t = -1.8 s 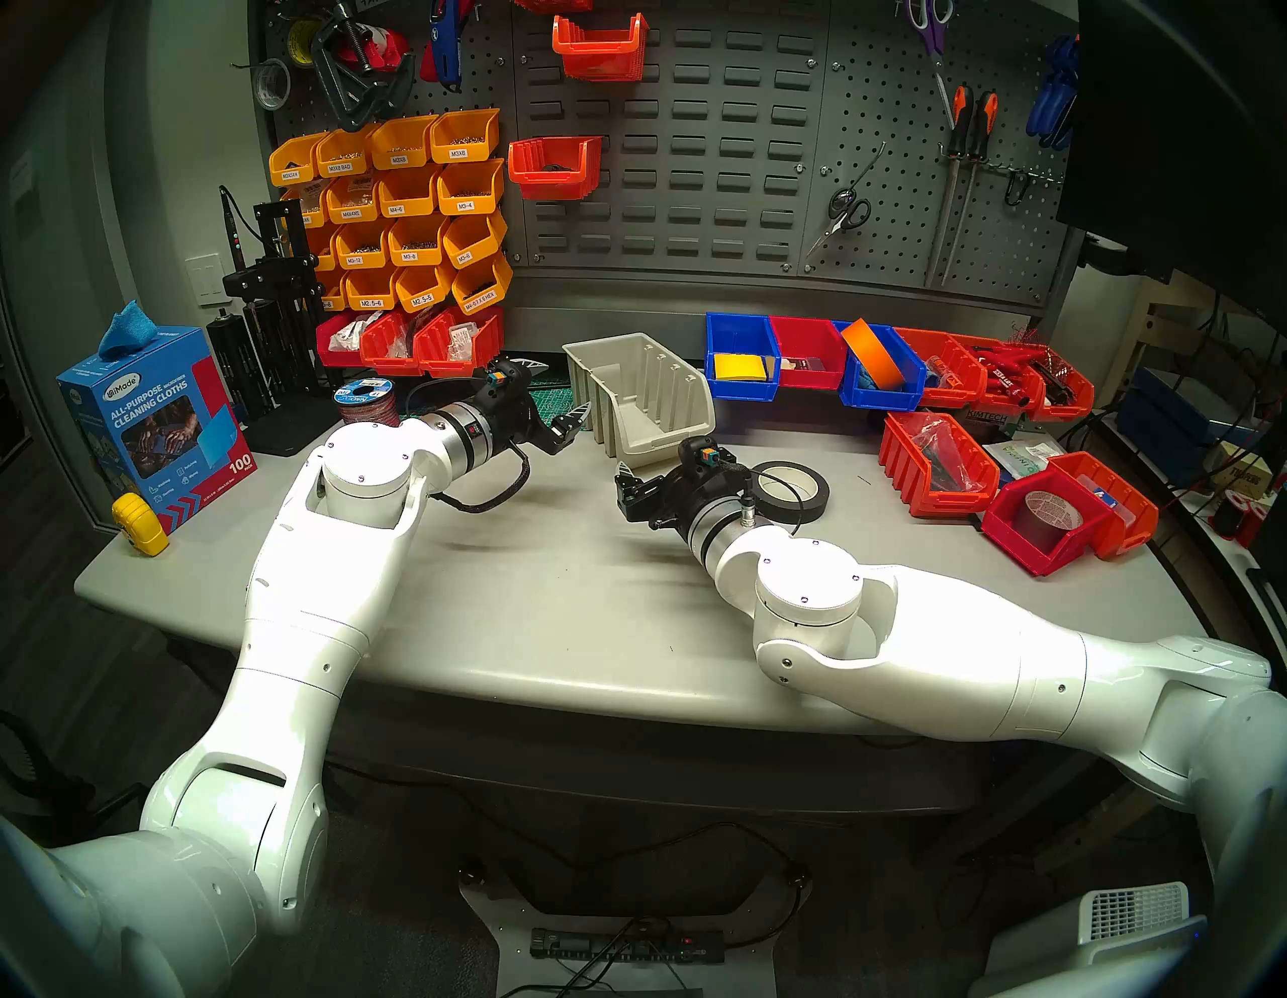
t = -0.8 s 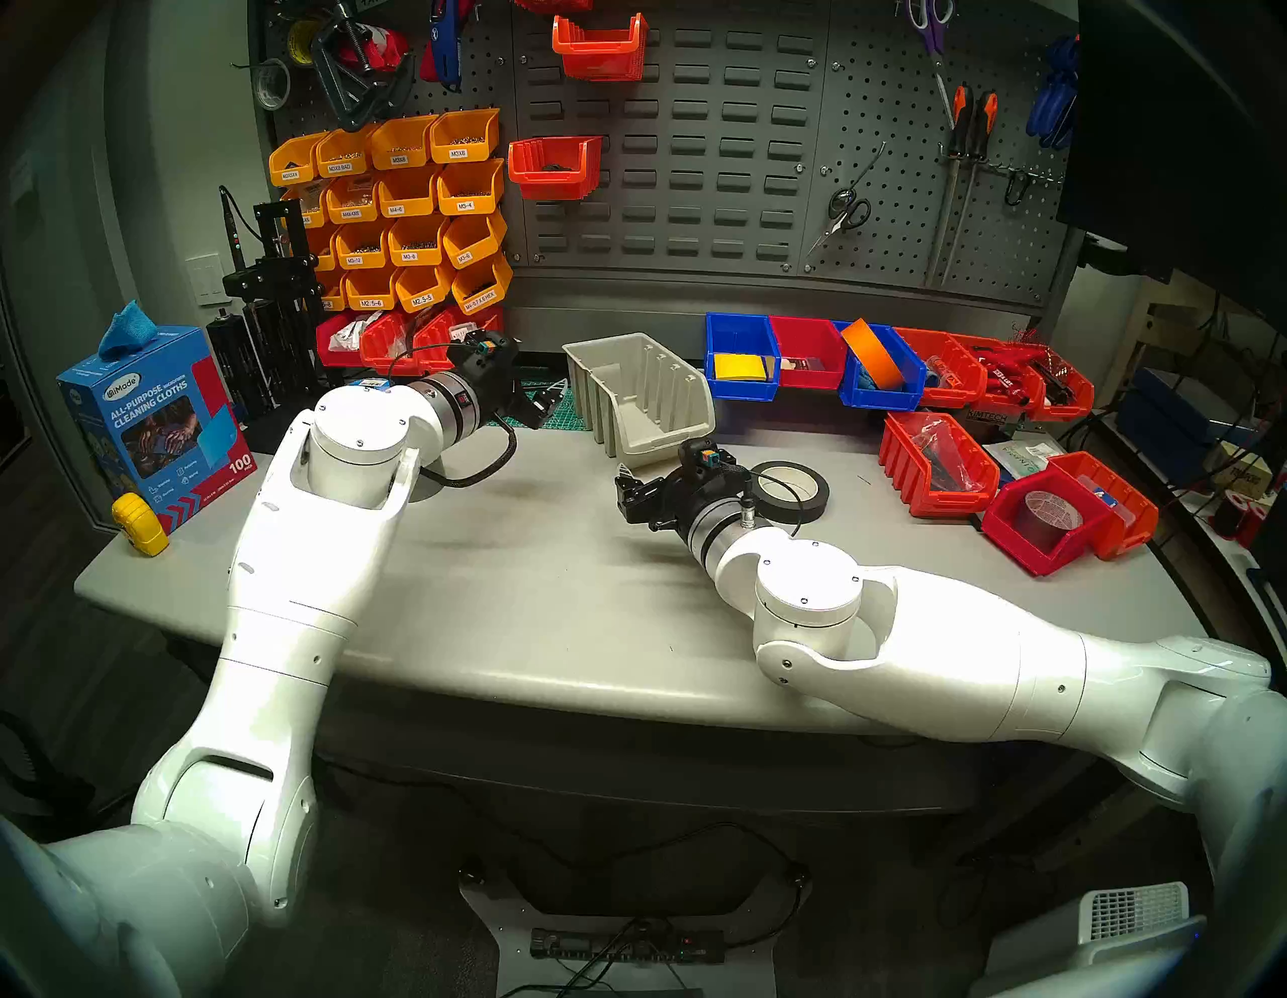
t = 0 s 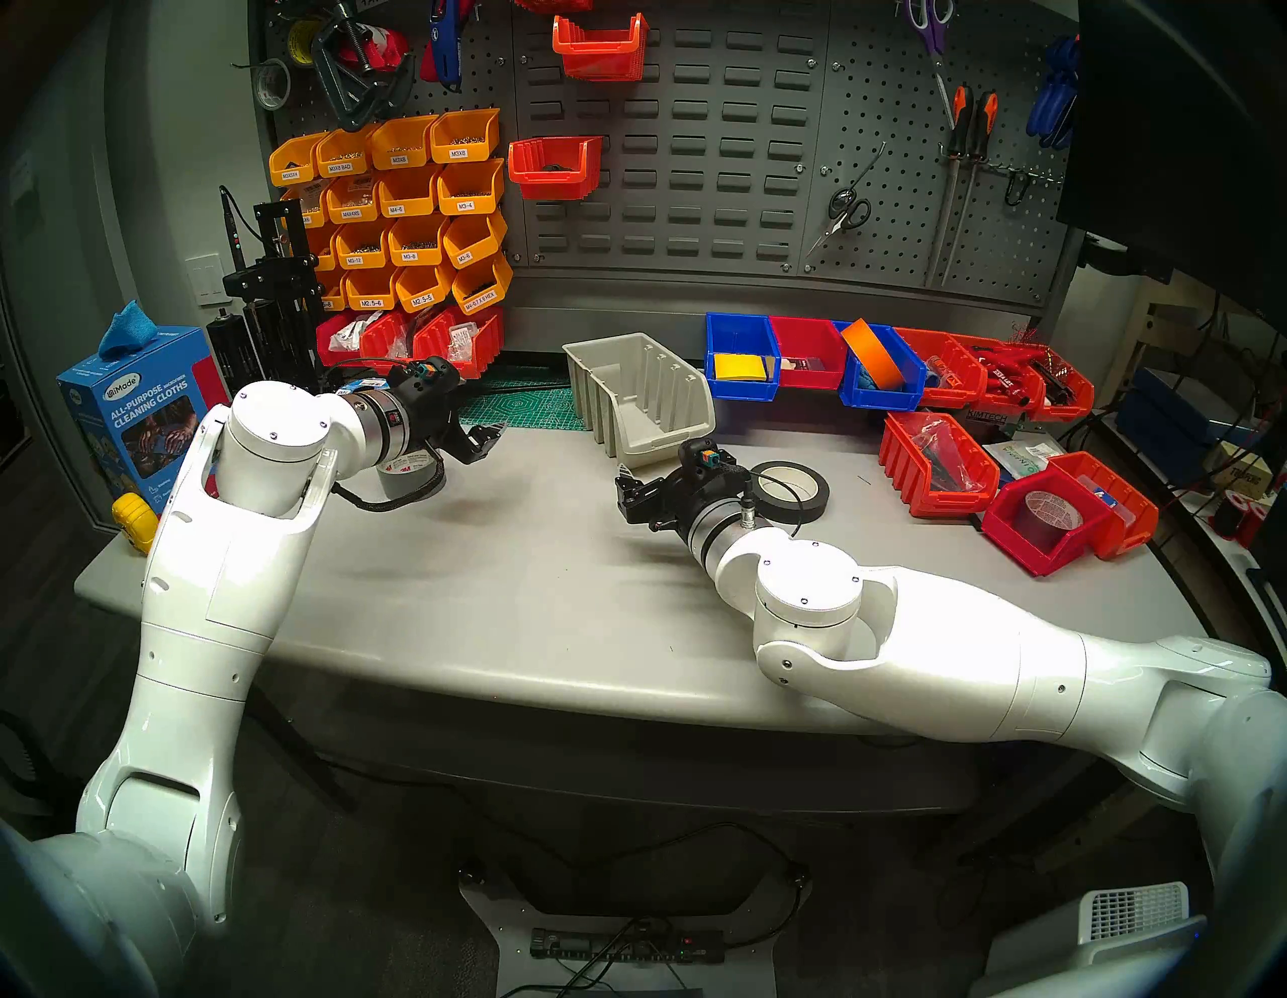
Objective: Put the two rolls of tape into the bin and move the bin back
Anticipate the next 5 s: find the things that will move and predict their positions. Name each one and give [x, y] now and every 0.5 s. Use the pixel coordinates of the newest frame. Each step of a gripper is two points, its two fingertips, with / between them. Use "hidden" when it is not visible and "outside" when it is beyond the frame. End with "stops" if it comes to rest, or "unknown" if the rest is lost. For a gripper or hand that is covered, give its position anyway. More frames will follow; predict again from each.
silver tape roll: [408, 469] [408, 469] [408, 469] [410, 468] [421, 464] [432, 460] [455, 440] [486, 408] [517, 377] [546, 353] [573, 336]
robot's left gripper: [443, 385]/[483, 428] [418, 399]/[460, 438] [406, 413]/[448, 452] [396, 435]/[436, 473] [397, 458]/[434, 494] [425, 470]/[426, 471] [455, 443]/[457, 444] [495, 422]/[497, 424] [526, 391]/[528, 392] [550, 366]/[551, 367] [576, 349]/[578, 351]

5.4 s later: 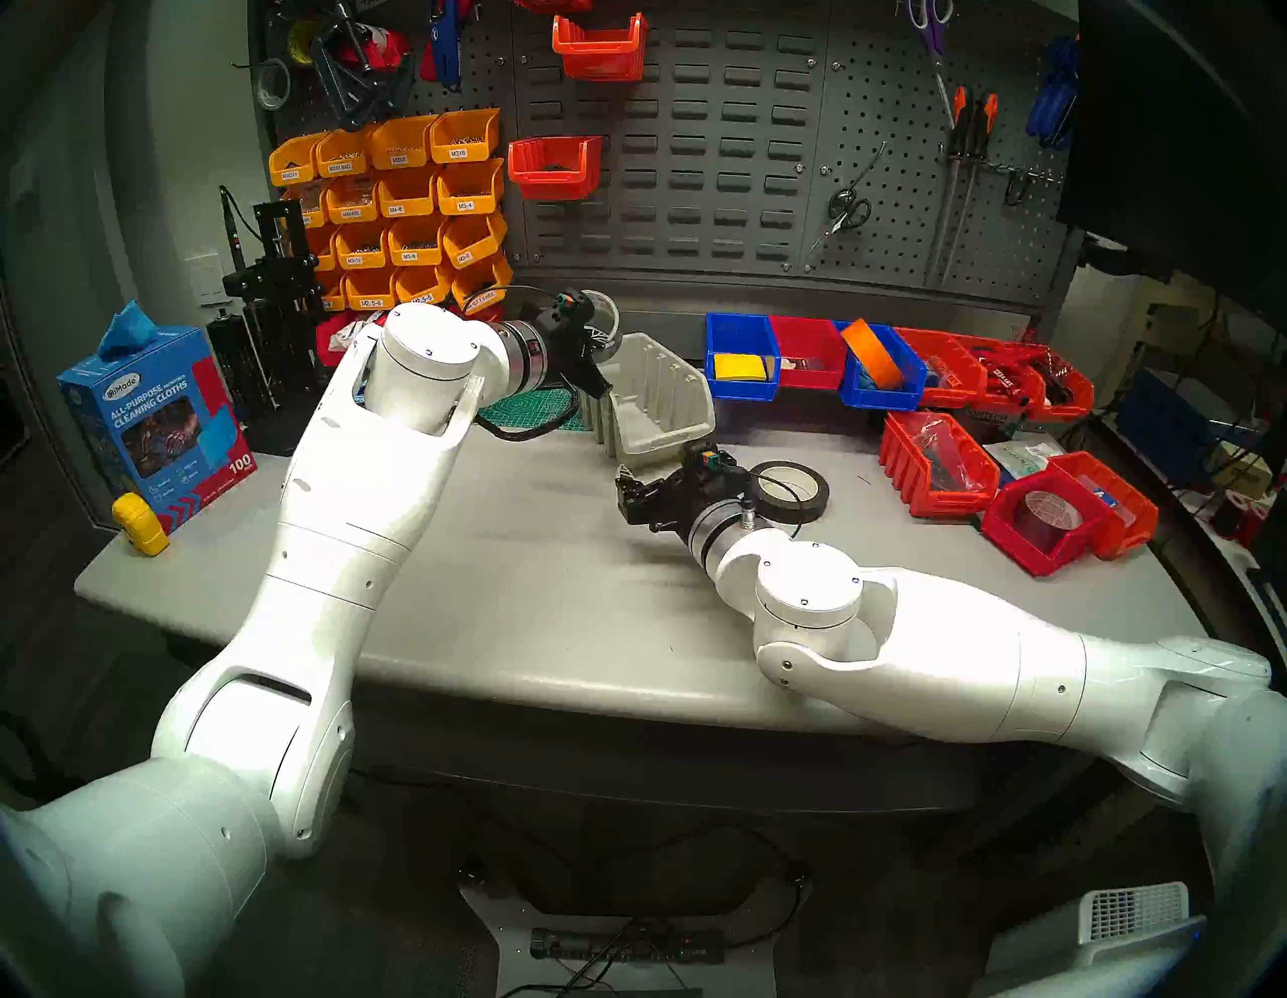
silver tape roll: [589, 326] [617, 326] [637, 416] stops
robot's left gripper: [595, 342]/[596, 343] [622, 341]/[623, 342] [609, 300]/[649, 343] [577, 303]/[619, 346] [543, 308]/[586, 351] [511, 296]/[554, 341] [491, 297]/[536, 340] stops
robot's right gripper: [691, 461]/[631, 477] [691, 461]/[631, 477] [691, 461]/[631, 477] [691, 461]/[631, 477] [691, 461]/[631, 477] [691, 461]/[631, 477] [691, 461]/[631, 477] [691, 461]/[631, 477] [692, 461]/[633, 477] [718, 459]/[661, 478] [741, 464]/[683, 488]

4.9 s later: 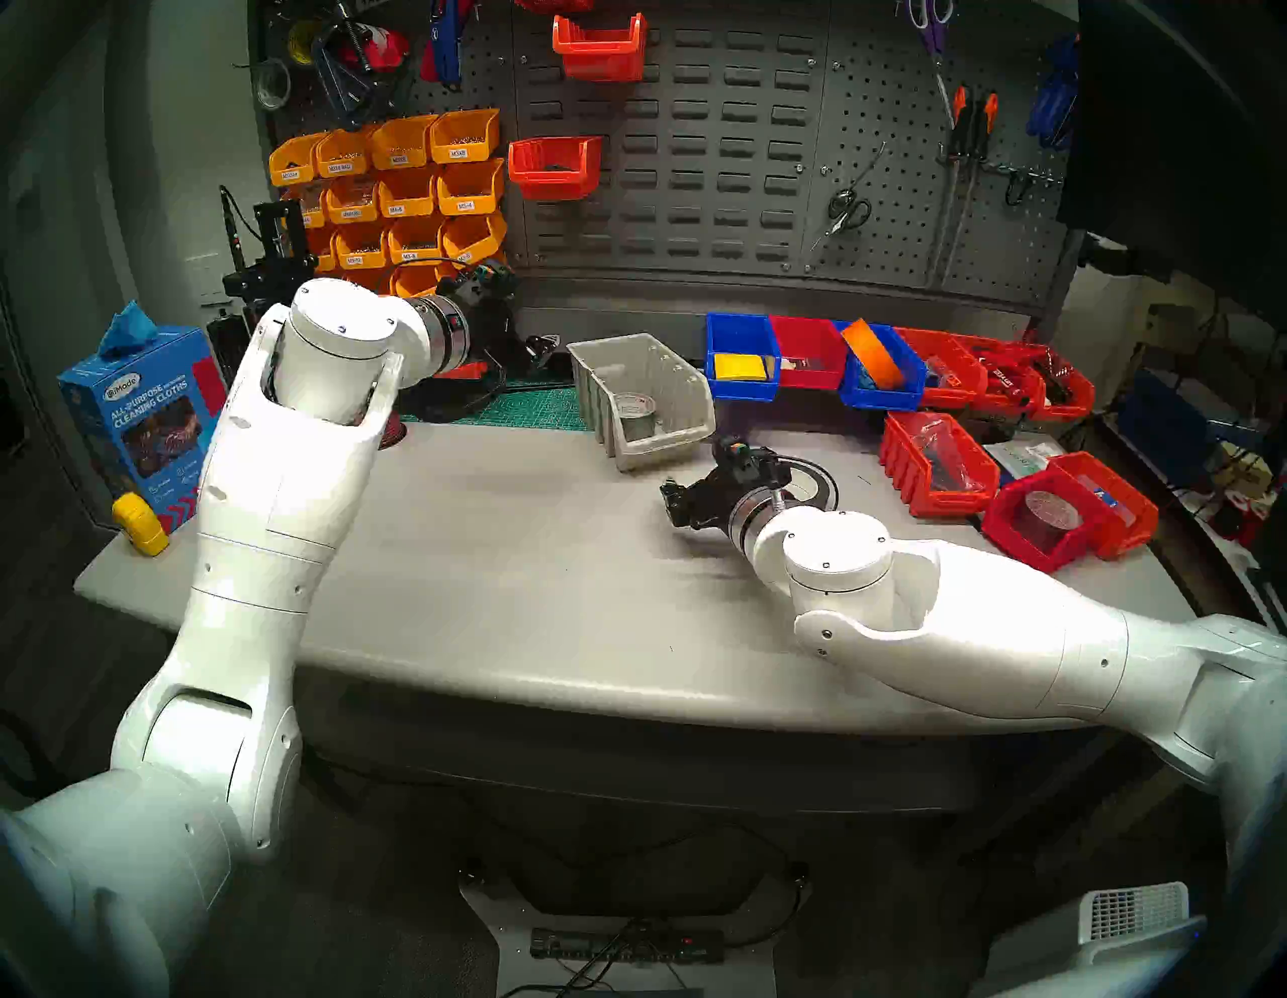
black tape roll: [786, 491] [786, 491] [785, 491] [783, 491] [783, 492] [784, 495] [762, 491] [752, 473] [723, 439] [690, 402] [659, 392]
robot's right gripper: [736, 461]/[678, 484] [772, 469]/[714, 497] [782, 487]/[730, 518] [805, 473]/[759, 504] [798, 491]/[759, 518] [781, 500]/[778, 502] [757, 494]/[753, 496] [747, 477]/[743, 480] [730, 441]/[726, 444] [688, 407]/[685, 409] [657, 397]/[654, 399]

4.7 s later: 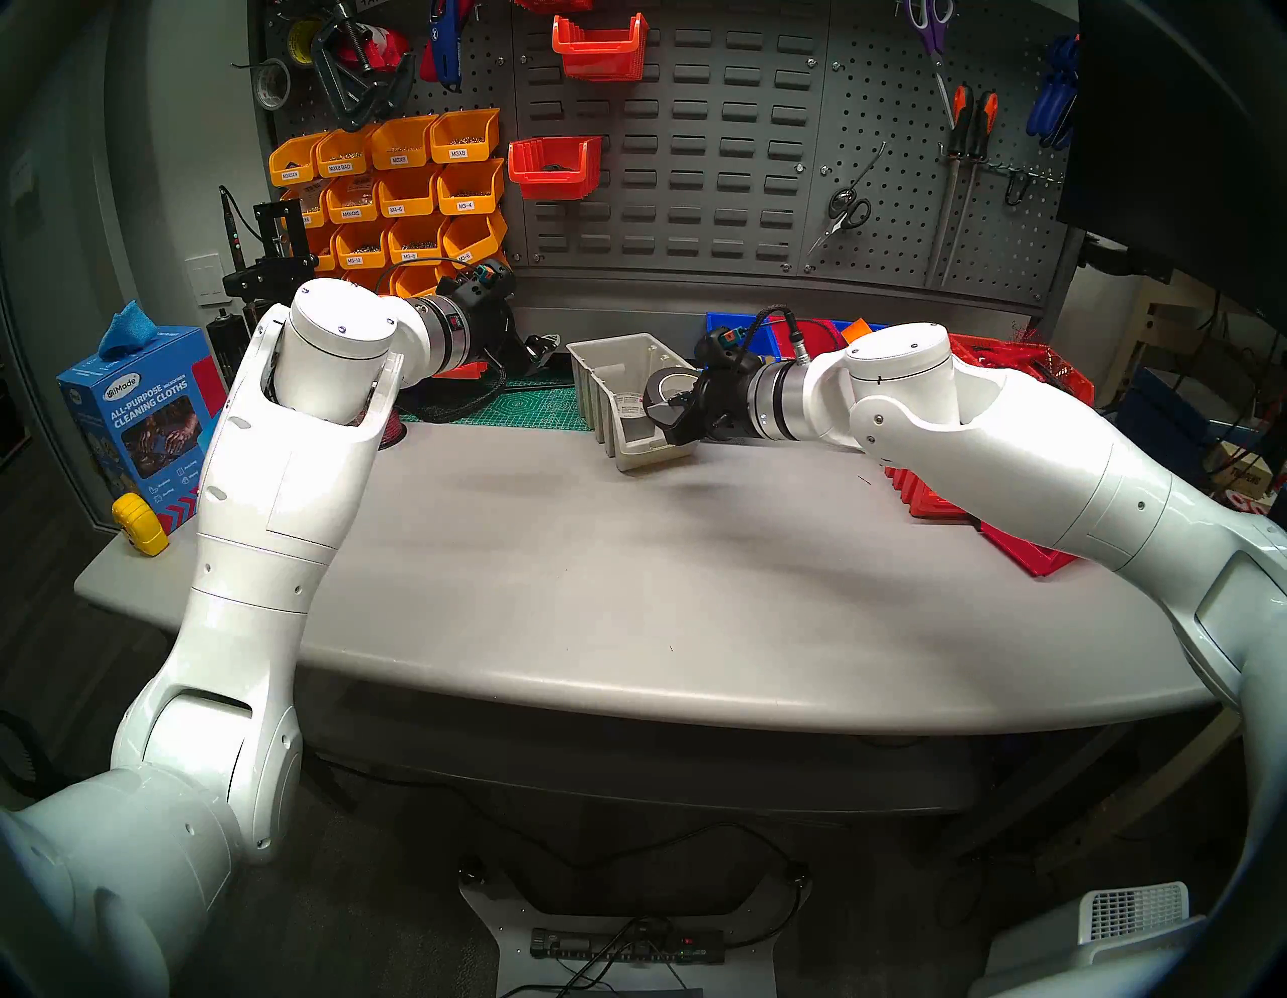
silver tape roll: [637, 419] [637, 419] [633, 420] [624, 422] [612, 424] stops
black tape roll: [676, 396] [647, 388] [635, 388] [619, 396] [610, 403] stops
gray plastic bin: [641, 400] [641, 400] [637, 402] [626, 404] [612, 404] stops
robot's left gripper: [494, 296]/[539, 339] [494, 296]/[539, 339] [494, 296]/[539, 339] [494, 296]/[539, 339] [494, 296]/[539, 339] [494, 296]/[539, 339] [497, 296]/[542, 339] [496, 291]/[545, 328] [491, 278]/[545, 307] [489, 276]/[545, 298] [488, 274]/[546, 293]
robot's right gripper: [672, 403]/[669, 405] [645, 393]/[641, 395] [625, 391]/[622, 394] [616, 382]/[613, 384] [600, 339]/[561, 371] [606, 340]/[565, 372] [614, 334]/[572, 367] [627, 334]/[584, 368] [636, 337]/[592, 371] [642, 343]/[593, 372] [647, 347]/[596, 375]

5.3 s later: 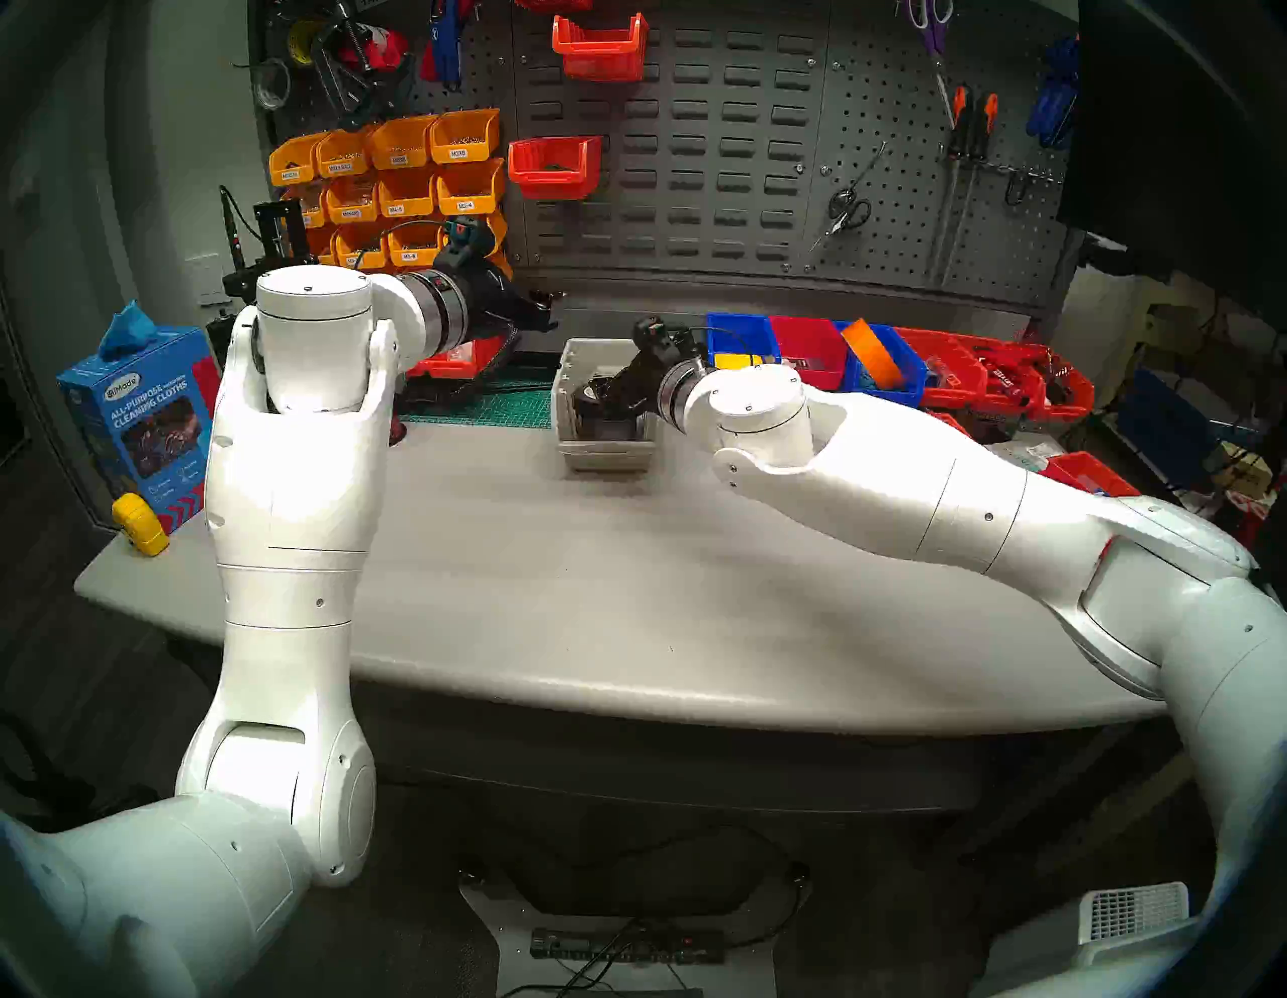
robot's left gripper: [486, 280]/[545, 298] [476, 292]/[535, 311] [496, 324]/[552, 349] [486, 340]/[541, 362] [489, 352]/[543, 371] [499, 357]/[553, 376] [506, 365]/[559, 384] [505, 369]/[557, 387] [505, 384]/[556, 402] [509, 384]/[560, 402] [517, 385]/[569, 404]
robot's right gripper: [654, 348]/[603, 377] [659, 349]/[608, 378] [656, 349]/[605, 378] [655, 355]/[604, 383] [662, 363]/[612, 392] [670, 375]/[620, 403] [672, 383]/[623, 410] [671, 389]/[623, 415] [663, 391]/[614, 417] stops

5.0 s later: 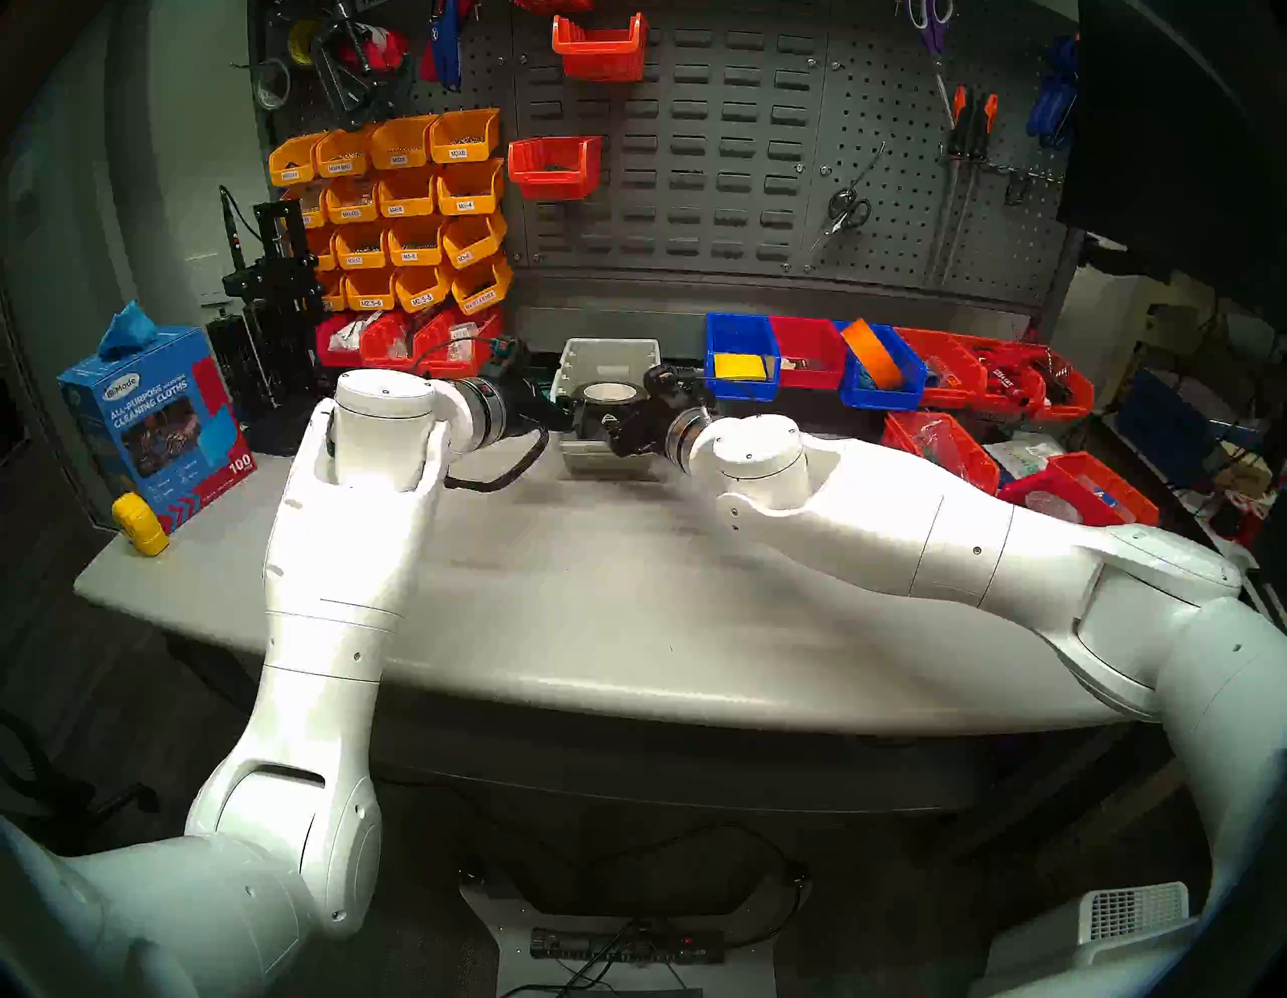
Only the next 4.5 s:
silver tape roll: [607, 425] [604, 421] [599, 419] [594, 407] [596, 393] [598, 386] [595, 381] [592, 375] stops
black tape roll: [609, 400] [603, 399] [596, 397] [593, 385] [596, 371] [599, 364] [597, 360] [596, 355] stops
gray plastic bin: [607, 404] [604, 403] [599, 401] [594, 389] [595, 375] [597, 368] [595, 364] [594, 359] stops
robot's left gripper: [517, 385]/[569, 404] [545, 396]/[547, 396] [537, 392]/[540, 393] [534, 379]/[536, 380] [534, 361]/[537, 362] [538, 356]/[540, 357] [531, 341]/[533, 342] [531, 334]/[533, 335] stops
robot's right gripper: [663, 395]/[614, 420] [650, 405]/[641, 410] [643, 402]/[634, 407] [640, 394]/[631, 398] [641, 379]/[632, 383] [643, 374]/[634, 377] [633, 376]/[631, 377] [631, 370]/[629, 371] [634, 362]/[632, 362] [638, 361]/[636, 362]

